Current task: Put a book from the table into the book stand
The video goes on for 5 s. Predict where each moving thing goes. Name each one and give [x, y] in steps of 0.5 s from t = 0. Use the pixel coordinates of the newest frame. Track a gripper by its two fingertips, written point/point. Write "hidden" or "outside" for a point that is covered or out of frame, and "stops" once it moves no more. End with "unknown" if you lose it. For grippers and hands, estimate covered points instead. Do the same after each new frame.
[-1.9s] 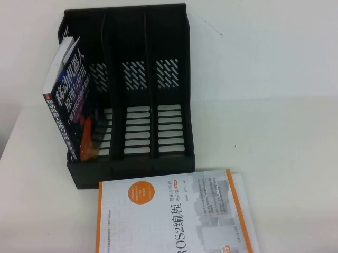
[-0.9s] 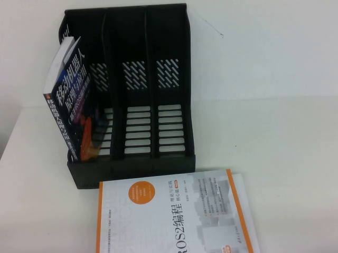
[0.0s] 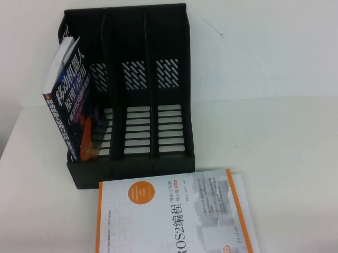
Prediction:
white and orange ROS2 book: [170, 224] [170, 224] [170, 224] [170, 224] [170, 224] [170, 224] [170, 224] [158, 224] [148, 225] stops
white book with car suspension picture: [178, 225] [178, 225] [178, 225] [178, 225] [178, 225] [178, 225] [178, 225] [168, 225] [159, 225] stops
robot's left gripper: outside outside outside outside [43, 213]/[43, 213] [69, 219]/[70, 219] [78, 214]/[78, 214] [79, 211]/[79, 211] [80, 212]/[80, 212] stops
robot's right gripper: outside outside outside outside outside [268, 210]/[268, 210] [252, 215]/[252, 215] [236, 219]/[236, 219] [225, 220]/[226, 220] [224, 221]/[225, 220] [221, 221]/[221, 221]

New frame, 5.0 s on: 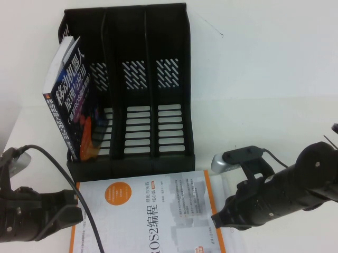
white and orange ROS2 book: [146, 225] [139, 223] [126, 222] [126, 222] [126, 222] [126, 222] [126, 222] [127, 222] [127, 219] [112, 207] [79, 189]
robot's left gripper: [81, 214]/[81, 214] [83, 212]/[83, 212] [63, 195]/[63, 195] [51, 200]/[56, 194] [50, 208]/[59, 194] [41, 211]/[49, 195] [62, 213]/[69, 199] [65, 215]/[72, 201] [73, 208]/[75, 204] [56, 178]/[59, 175] [36, 139]/[40, 137]
robot's right gripper: [221, 221]/[221, 221] [213, 219]/[213, 219] [200, 224]/[200, 224] [222, 191]/[222, 191] [235, 219]/[236, 219] [234, 220]/[234, 220] [233, 219]/[233, 219] [233, 218]/[234, 217] [234, 217]/[234, 217] [233, 228]/[234, 228] [231, 243]/[232, 243]

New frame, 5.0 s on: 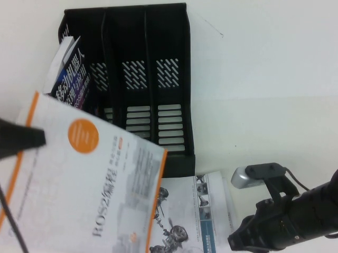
white and orange ROS2 book: [79, 189] [46, 62] [57, 16] [89, 54] [92, 75] [102, 84] [130, 86] stops
robot's left gripper: [36, 139]/[40, 137] outside outside outside [61, 9]/[67, 7] [76, 32]/[86, 28] [58, 4]/[66, 2] outside [8, 129]/[8, 129] [18, 157]/[19, 157] [19, 158]/[19, 158]
robot's right gripper: [231, 243]/[232, 243] [230, 244]/[230, 244] [230, 249]/[231, 249] [231, 250]/[231, 250] [231, 249]/[231, 249] [231, 249]/[231, 249] [248, 228]/[248, 228] outside outside outside outside

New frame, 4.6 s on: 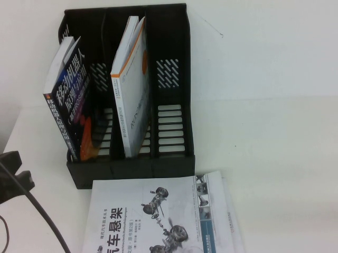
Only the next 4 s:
robot's left gripper: [19, 157]/[19, 157] [18, 159]/[18, 159] outside outside outside stops

